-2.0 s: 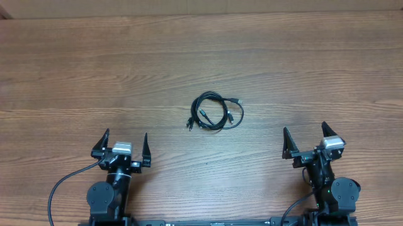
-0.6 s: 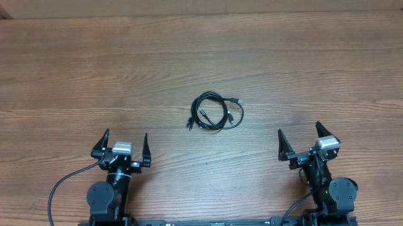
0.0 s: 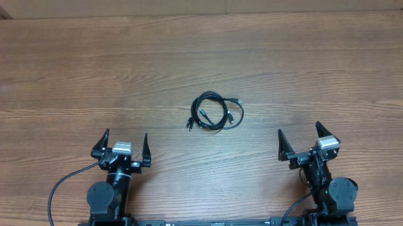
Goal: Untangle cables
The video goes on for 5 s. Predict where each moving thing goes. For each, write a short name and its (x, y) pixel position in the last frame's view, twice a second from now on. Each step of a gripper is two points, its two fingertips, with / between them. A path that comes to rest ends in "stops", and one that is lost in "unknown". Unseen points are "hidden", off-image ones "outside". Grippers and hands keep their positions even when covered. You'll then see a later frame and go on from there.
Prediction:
robot's left gripper: (110, 130)/(144, 134) (110, 130)/(144, 134) (110, 130)/(144, 134) (112, 127)/(148, 132) (108, 122)/(146, 129) (119, 94)/(154, 105) (144, 72)/(174, 83) (174, 91)/(196, 91) (195, 124)/(215, 116) (198, 131)/(210, 125) (200, 128)/(204, 125)
robot's right gripper: (282, 130)/(316, 123) (282, 130)/(316, 123) (282, 130)/(316, 123) (282, 130)/(316, 123) (281, 130)/(314, 123) (288, 135)/(323, 128) (293, 116)/(329, 113) (274, 102)/(298, 102) (283, 98)/(299, 104) stops

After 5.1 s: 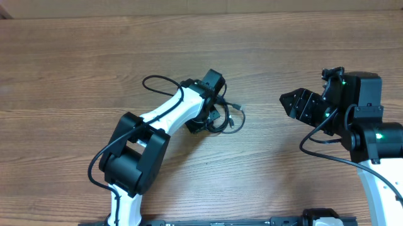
black cable: (212, 114) (217, 106) (222, 97) (218, 91) (220, 88) (220, 83) (220, 78) (221, 76) (222, 83) (220, 86) (215, 81)
thin black cable: (217, 116) (221, 109) (225, 101) (221, 95) (224, 93) (224, 87) (225, 82) (225, 79) (224, 86) (222, 89) (217, 86)
black cable with white tag: (214, 115) (218, 107) (223, 99) (219, 93) (222, 90) (222, 85) (223, 80) (223, 77) (223, 85) (221, 88) (216, 84)
robot's left gripper: (202, 126)/(203, 125) (213, 108)/(213, 108) (210, 93)/(210, 93) (208, 86)/(208, 86) (212, 84)/(212, 84) (216, 85)/(216, 85) (221, 84)/(221, 84) (207, 82)/(207, 82) (209, 90)/(209, 90) (207, 82)/(207, 82) (204, 78)/(204, 78)
robot's right gripper: (283, 100)/(301, 107) (278, 91)/(294, 95) (253, 90)/(267, 92) (223, 89)/(233, 95) (217, 75)/(226, 84) (214, 72)/(222, 81) (221, 75)/(221, 76) (249, 64)/(249, 64) (269, 74)/(276, 83) (253, 80)/(266, 82) (236, 87)/(248, 82)

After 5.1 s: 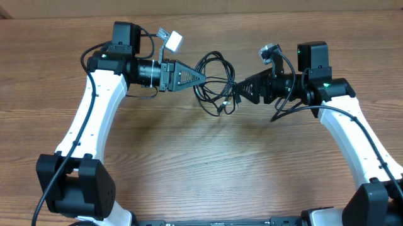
black cable: (214, 80) (215, 80) (208, 82) (202, 80) (213, 70) (214, 72) (213, 79) (213, 87) (213, 94) (213, 101) (213, 109)
thin black cable: (216, 85) (217, 85) (218, 87) (218, 87) (222, 80) (222, 80) (220, 87) (218, 93) (218, 99) (219, 104) (220, 110)
black cable with white tag: (215, 83) (216, 83) (214, 85) (212, 85) (219, 77) (219, 77) (218, 84) (216, 91) (216, 97) (216, 103) (217, 109)
robot's left gripper: (205, 78)/(205, 78) (205, 76)/(205, 76) (174, 81)/(174, 81) (185, 68)/(185, 68) (203, 51)/(203, 52) (203, 53)/(203, 53) (201, 52)/(201, 52) (195, 56)/(195, 56) (187, 63)/(187, 63) (182, 72)/(199, 76) (210, 80)/(220, 86)
robot's right gripper: (235, 88)/(246, 82) (235, 86)/(235, 86) (246, 72)/(246, 72) (273, 84)/(278, 88) (257, 74)/(271, 78) (227, 79)/(238, 80) (225, 84)/(227, 85) (250, 104)/(250, 104) (264, 86)/(264, 86) (245, 85)/(245, 85) (245, 87)/(245, 87)

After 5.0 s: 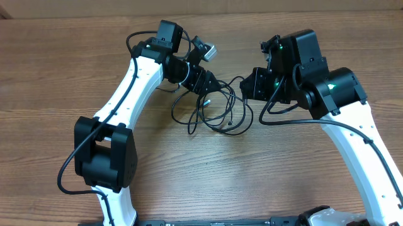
black cable: (213, 109) (213, 110) (213, 101) (207, 69) (218, 97) (222, 97) (222, 97) (222, 97) (225, 95) (222, 94) (224, 78)
thin black cable: (220, 110) (220, 110) (220, 102) (215, 69) (227, 91) (237, 90) (238, 91) (238, 91) (239, 93) (233, 96) (220, 96)
black cable with white tag: (217, 109) (217, 110) (217, 102) (211, 69) (222, 92) (234, 90) (234, 90) (234, 90) (235, 92) (228, 96) (218, 97)
robot's left gripper: (210, 80)/(220, 86) (215, 81)/(220, 85) (217, 83)/(217, 83) (198, 30)/(198, 30) (154, 3)/(154, 3) (180, 23)/(181, 23) (228, 52)/(236, 53) (243, 72)/(251, 75) (237, 82)/(243, 84) (240, 72)/(240, 72) (226, 49)/(226, 49)
robot's right gripper: (245, 87)/(245, 87) (245, 88)/(245, 88) (251, 88)/(251, 88) (259, 97)/(259, 97) (281, 111)/(281, 111) (266, 114)/(286, 124) (279, 91)/(301, 104) (280, 92)/(301, 104) (279, 92)/(301, 104) (274, 90)/(295, 100) (256, 75)/(274, 79)

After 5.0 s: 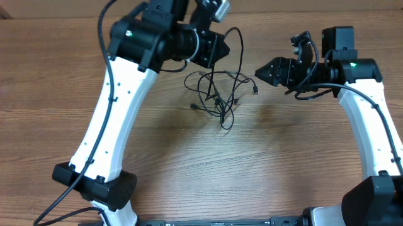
black cable: (224, 78) (210, 63) (203, 53) (189, 43) (180, 50) (168, 64) (135, 71) (138, 67) (172, 65) (169, 63) (169, 63)
thin black cable: (220, 96) (205, 92) (197, 88) (198, 87) (234, 92) (299, 105) (382, 127) (350, 118) (303, 98) (286, 89) (286, 90)
black cable with white tag: (218, 97) (203, 93) (196, 88) (197, 87) (232, 90) (297, 102) (382, 124) (345, 118) (294, 97) (270, 88) (269, 90)
robot's left gripper: (226, 49)/(226, 49) (211, 29)/(212, 29) (204, 19)/(204, 19) (183, 0)/(183, 0) (107, 9)/(107, 9) (64, 42)/(64, 42) (50, 41)/(50, 41) (125, 29)/(127, 29) (168, 32)/(182, 36) (221, 35)/(227, 48) (253, 26)/(255, 39)
robot's right gripper: (256, 75)/(274, 79) (228, 84)/(244, 84) (200, 93)/(216, 85) (203, 83)/(203, 83) (257, 89)/(257, 89) (337, 72)/(337, 72) (397, 85)/(397, 85) (325, 62)/(325, 62) (267, 45)/(267, 45) (262, 35)/(262, 35) (260, 38)/(260, 38)

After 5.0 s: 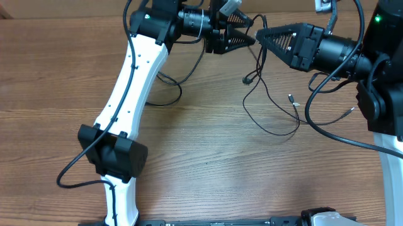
thin black cable: (286, 90) (271, 91) (246, 93) (241, 97) (237, 100) stops
black cable with white tag: (269, 90) (256, 77) (234, 56) (201, 58) (171, 60) (140, 65) (67, 76) (51, 94) (35, 113) stops
robot's left gripper: (253, 26)/(255, 39) (226, 22)/(227, 23) outside outside outside outside outside outside outside (7, 53)/(23, 40) (163, 29)/(187, 32)
robot's right gripper: (260, 38)/(260, 38) (277, 49)/(279, 49) (263, 55)/(285, 63) (259, 57)/(280, 64) (269, 54)/(290, 63) (269, 57)/(290, 65) (269, 58)/(290, 66) (269, 60)/(290, 68) (269, 62)/(291, 70) (271, 60)/(293, 69) (312, 56)/(334, 72)

